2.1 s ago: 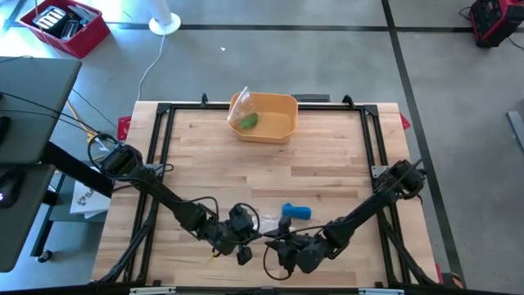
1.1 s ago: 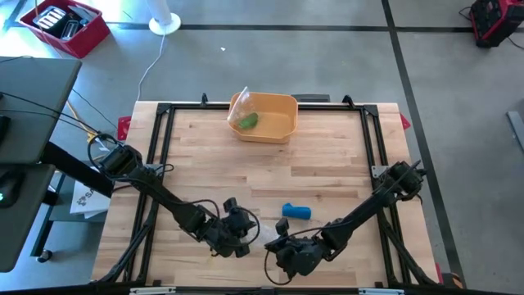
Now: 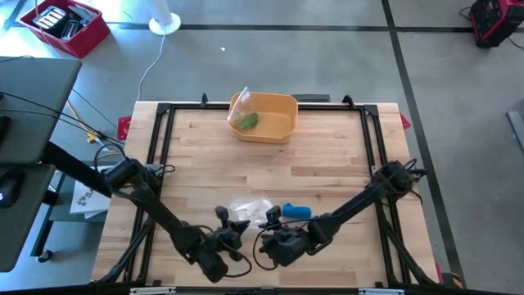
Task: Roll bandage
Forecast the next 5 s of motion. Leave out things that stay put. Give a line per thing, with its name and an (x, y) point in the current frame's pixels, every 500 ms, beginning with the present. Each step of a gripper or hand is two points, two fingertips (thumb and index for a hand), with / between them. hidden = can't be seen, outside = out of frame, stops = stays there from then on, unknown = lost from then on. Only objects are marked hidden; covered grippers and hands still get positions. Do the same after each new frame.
blue bandage roll: (296, 211) (296, 211) (292, 223) (284, 242) (273, 231) (267, 225) (262, 221) (260, 224) (259, 230) (258, 235) (256, 237)
clear zip bag: (251, 212) (255, 211) (257, 209) (258, 206) (259, 210) (257, 208) (257, 212) (258, 218) (259, 225) (259, 232) (259, 236)
robot's left gripper: (250, 221)/(250, 221) (251, 223)/(251, 223) (249, 224)/(249, 224) (251, 220)/(251, 220) (257, 224)/(257, 224) (260, 225)/(260, 225) (263, 227)/(263, 227) (259, 226)/(259, 226) (256, 231)/(256, 231) (256, 233)/(256, 233) (262, 224)/(262, 236)
robot's right gripper: (261, 235)/(259, 227) (279, 237)/(278, 225) (301, 219)/(302, 208) (293, 242)/(293, 241) (276, 234)/(276, 232) (274, 231)/(275, 230) (265, 226)/(268, 219) (267, 243)/(269, 231) (286, 242)/(286, 230) (280, 239)/(279, 235) (272, 230)/(273, 229)

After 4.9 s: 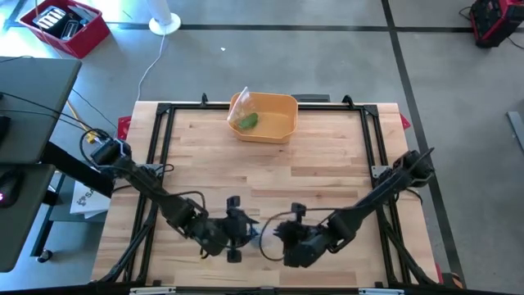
robot's left gripper: (259, 223)/(259, 233) (268, 217)/(268, 230) (265, 225)/(265, 229) (262, 231)/(262, 232) (264, 232)/(264, 232) stops
robot's right gripper: (274, 232)/(274, 232) (271, 231)/(271, 230) (271, 235)/(271, 231) (275, 240)/(276, 233) (260, 238)/(260, 236) (271, 241)/(272, 231) (298, 243)/(300, 234) (286, 238)/(288, 229) (274, 243)/(276, 229) (276, 249)/(277, 234) (275, 245)/(276, 234)

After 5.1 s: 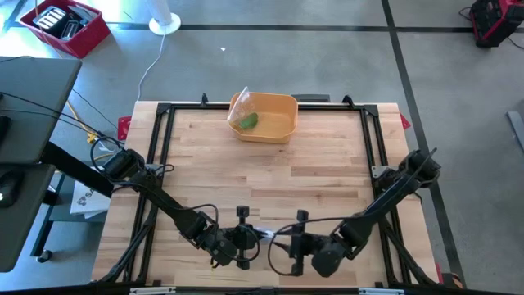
robot's left gripper: (267, 234)/(267, 234) (267, 234)/(267, 234) (268, 234)/(268, 234) (268, 235)/(268, 235) (268, 235)/(268, 235) (268, 235)/(268, 235) (272, 234)/(271, 243) (275, 242)/(275, 250) (265, 236)/(265, 244) (266, 235)/(265, 243) (268, 231)/(268, 242)

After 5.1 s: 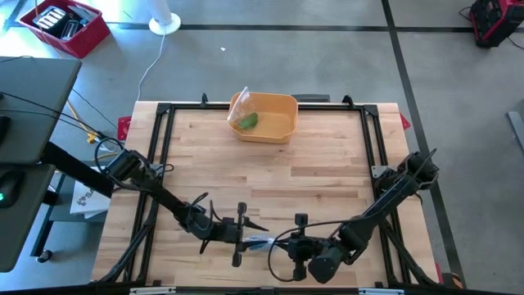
blue bandage roll: (258, 244) (259, 244) (259, 244) (259, 244) (259, 242) (262, 242) (263, 243) (262, 245) (262, 245) (260, 240) (259, 222)
clear zip bag: (261, 243) (262, 243) (262, 243) (261, 243) (261, 241) (263, 241) (263, 242) (262, 244) (262, 245) (263, 240) (263, 221)
robot's left gripper: (269, 232)/(268, 241) (269, 239)/(268, 248) (274, 240)/(273, 249) (274, 240)/(273, 247) (273, 240)/(273, 242) (261, 239)/(261, 241) (242, 235)/(242, 237) (230, 226)/(229, 235) (246, 236)/(245, 244) (267, 235)/(266, 243) (264, 219)/(264, 219)
robot's right gripper: (275, 242)/(275, 242) (274, 242)/(274, 242) (275, 242)/(275, 242) (275, 242)/(275, 242) (276, 242)/(276, 242) (276, 243)/(276, 243) (276, 243)/(276, 243) (276, 244)/(276, 244) (275, 243)/(275, 243) (276, 244)/(276, 244) (296, 245)/(297, 238)

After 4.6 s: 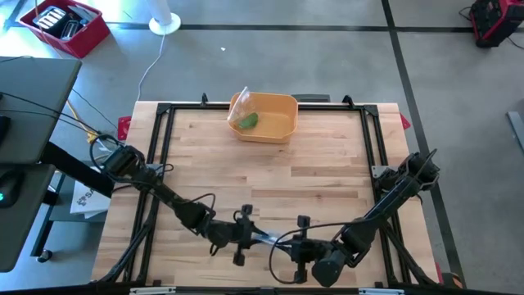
blue bandage roll: (260, 238) (259, 218) (257, 184) (256, 151) (255, 117) (259, 121) stops
clear zip bag: (263, 238) (263, 216) (260, 180) (258, 144) (255, 108) (258, 112) stops
robot's left gripper: (268, 236)/(267, 241) (263, 210)/(263, 211) (279, 142)/(279, 142) (273, 100)/(273, 100) (259, 103)/(260, 103) (246, 92)/(253, 95) (219, 126)/(222, 134) (197, 144)/(198, 145) (208, 156)/(208, 156) stops
robot's right gripper: (276, 244)/(276, 244) (305, 244)/(307, 236) (325, 257)/(328, 249) (324, 253)/(327, 245) (324, 252)/(328, 244) (318, 247)/(322, 240) (305, 213)/(305, 212) (325, 175)/(324, 174) (327, 174)/(327, 173) (335, 166)/(334, 165) (328, 172)/(328, 172)

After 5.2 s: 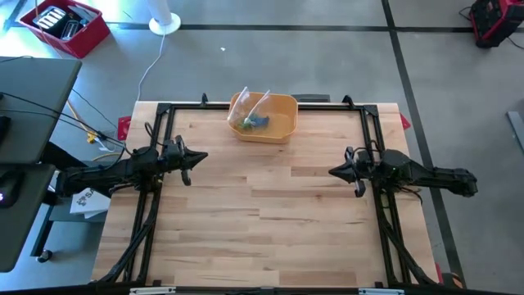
human hand: outside outside outside outside outside outside outside outside (0, 201)/(8, 197) (0, 184)/(12, 179) (0, 184)/(12, 179)

